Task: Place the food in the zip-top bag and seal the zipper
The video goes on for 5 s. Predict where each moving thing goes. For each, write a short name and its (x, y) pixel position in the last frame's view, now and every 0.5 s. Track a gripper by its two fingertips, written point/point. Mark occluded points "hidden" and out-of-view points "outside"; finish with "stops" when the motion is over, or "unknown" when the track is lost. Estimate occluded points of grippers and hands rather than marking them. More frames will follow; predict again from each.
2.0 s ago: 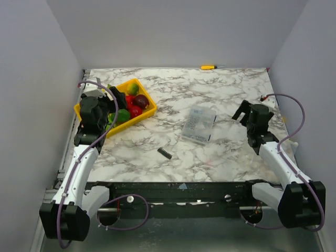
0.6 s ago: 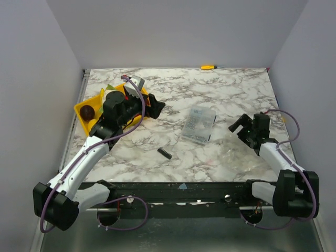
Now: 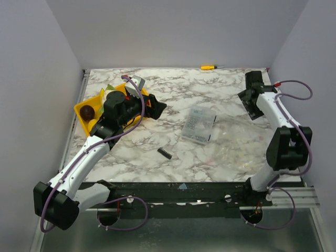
clear zip-top bag: (240, 144) (240, 144) (239, 144) (241, 143) (242, 142) (241, 138) (239, 135) (239, 133) (240, 131) stops
robot's left gripper: (151, 97)/(166, 104) (151, 98)/(167, 104) (153, 98)/(168, 104) (153, 98)/(168, 104) (157, 101)/(171, 107) (179, 118)/(190, 120) (210, 141)/(216, 142) (223, 140)/(226, 140) (226, 139)/(226, 139) (227, 138)/(227, 138) (229, 140)/(229, 140)
robot's right gripper: (243, 101)/(252, 117) (241, 118)/(248, 129) (242, 122)/(246, 129) (244, 128)/(244, 128) (232, 125)/(232, 125) (221, 123)/(221, 123) (220, 125)/(220, 125) (222, 126)/(222, 126) (226, 125)/(229, 127) (232, 123)/(245, 129) (232, 120)/(240, 123)

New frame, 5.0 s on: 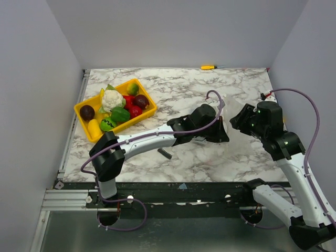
clear zip-top bag: (242, 129) (242, 130) (242, 131) (242, 132) (239, 134) (232, 144) (227, 148) (226, 146) (214, 145) (203, 144) (207, 141)
robot's left gripper: (229, 140)/(229, 140) (228, 140)/(228, 140) (227, 140)/(227, 140) (226, 140)/(226, 140) (226, 139)/(226, 139) (214, 135)/(224, 138) (208, 128)/(223, 131) (207, 123)/(218, 125) (202, 127)/(202, 127) (178, 130)/(178, 130) (186, 130)/(186, 130)
robot's right gripper: (232, 120)/(240, 123) (223, 117)/(229, 119) (226, 118)/(230, 120) (231, 120)/(232, 121) (231, 123)/(231, 123) (229, 127)/(229, 127) (226, 129)/(226, 129) (222, 130)/(222, 130) (211, 131)/(211, 131) (214, 131)/(214, 131) (214, 126)/(214, 126)

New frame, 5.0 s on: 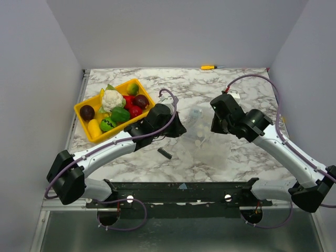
clear zip-top bag: (207, 141) (213, 144) (214, 145) (216, 145) (217, 145) (217, 145) (216, 144) (216, 143) (215, 141) (211, 135) (210, 134)
green bell pepper: (120, 115) (120, 115) hidden (120, 115) (121, 115) (121, 113) (146, 120) (174, 131) (201, 141) (197, 146) (215, 146)
robot's left gripper: (186, 130)/(186, 130) (174, 125)/(186, 126) (127, 114)/(143, 108) (113, 121)/(122, 107) (117, 122)/(123, 107) (117, 118)/(122, 108) (156, 123)/(162, 120) (191, 133)/(197, 135) (195, 140)/(203, 141) (191, 145)/(201, 146) (190, 143)/(204, 143)
robot's right gripper: (213, 126)/(213, 126) (214, 129)/(214, 129) (215, 130)/(215, 130) (215, 132)/(215, 132) (215, 132)/(215, 132) (214, 132)/(214, 132) (214, 132)/(214, 132) (210, 131)/(210, 131) (208, 129)/(208, 129) (206, 126)/(206, 126) (205, 127)/(205, 127)

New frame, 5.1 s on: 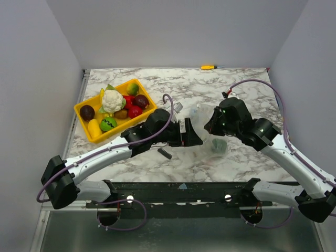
clear zip-top bag: (210, 134) (212, 136) (212, 136) (214, 136) (215, 136) (215, 137) (215, 137) (216, 138) (213, 137) (207, 136) (202, 135)
green bell pepper: (219, 146) (219, 148) (219, 148) (220, 148) (220, 148) (220, 148) (221, 149) (222, 149) (220, 149) (215, 148) (212, 148)
white cauliflower with green leaves: (112, 101) (112, 101) (112, 101) (112, 102) (112, 103) (113, 104) (118, 104) (150, 113) (192, 144) (202, 146) (197, 137)
robot's left gripper: (188, 142)/(202, 142) (165, 125)/(180, 125) (115, 114)/(130, 104) (102, 99)/(116, 88) (104, 103)/(118, 93) (108, 101)/(113, 97) (109, 96)/(113, 94) (151, 109)/(154, 109) (193, 140)/(192, 144) (199, 140)/(199, 143) (193, 133)/(194, 135)
robot's right gripper: (205, 126)/(205, 126) (208, 127)/(208, 127) (210, 127)/(210, 127) (213, 126)/(213, 126) (212, 127)/(212, 127) (212, 127)/(212, 127) (212, 128)/(212, 128) (212, 128)/(212, 128) (208, 128)/(208, 128) stops

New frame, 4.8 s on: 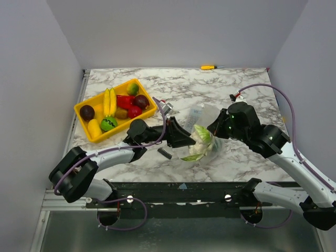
clear zip-top bag: (204, 136) (201, 134) (199, 133) (196, 136) (197, 141) (200, 144) (206, 140) stops
green bell pepper: (214, 146) (208, 149) (204, 150) (194, 152) (193, 162) (193, 166) (204, 161) stops
white cauliflower with green leaves: (200, 143) (195, 132) (197, 136) (198, 132) (201, 149) (204, 152) (212, 146) stops
robot's left gripper: (196, 138)/(196, 140) (190, 127)/(194, 127) (193, 129)/(198, 130) (194, 127)/(200, 127) (186, 131)/(202, 133) (167, 119)/(184, 125) (127, 111)/(146, 108) (103, 98)/(121, 92) (99, 87)/(116, 87) (103, 87)/(119, 89) (102, 92)/(117, 94)
robot's right gripper: (208, 127)/(208, 127) (204, 129)/(204, 129) (201, 127)/(201, 127) (199, 130)/(199, 130) (202, 130)/(202, 130) (209, 132)/(209, 132) (220, 127)/(220, 127) stops

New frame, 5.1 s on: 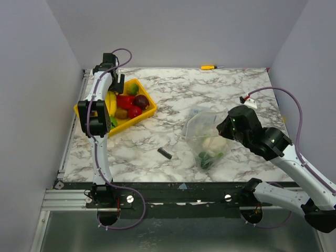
green bell pepper: (205, 161) (205, 161) (204, 161) (203, 161) (202, 162) (197, 162) (196, 162) (195, 160) (196, 162) (198, 163) (201, 162)
pair of yellow bananas: (110, 103) (108, 99) (106, 94) (115, 95) (167, 119) (191, 115) (199, 118) (197, 130) (194, 134) (195, 138) (198, 137)
robot's left gripper: (102, 92)/(117, 94) (105, 92)/(114, 93) (100, 88)/(109, 89) (103, 71)/(114, 70) (168, 97)/(172, 102) (188, 88)/(191, 93) (198, 91)/(203, 96) (199, 108)/(206, 113) (196, 112)/(204, 117) (190, 110)/(205, 118) (184, 121)/(191, 125)
robot's right gripper: (218, 126)/(218, 126) (217, 126)/(217, 126) (215, 126)/(215, 126) (211, 125)/(211, 125) (207, 127)/(207, 127) (207, 128)/(207, 128) (206, 128)/(206, 128) (208, 126)/(208, 126) (209, 125)/(209, 125) (210, 125)/(210, 125) (213, 126)/(213, 126)

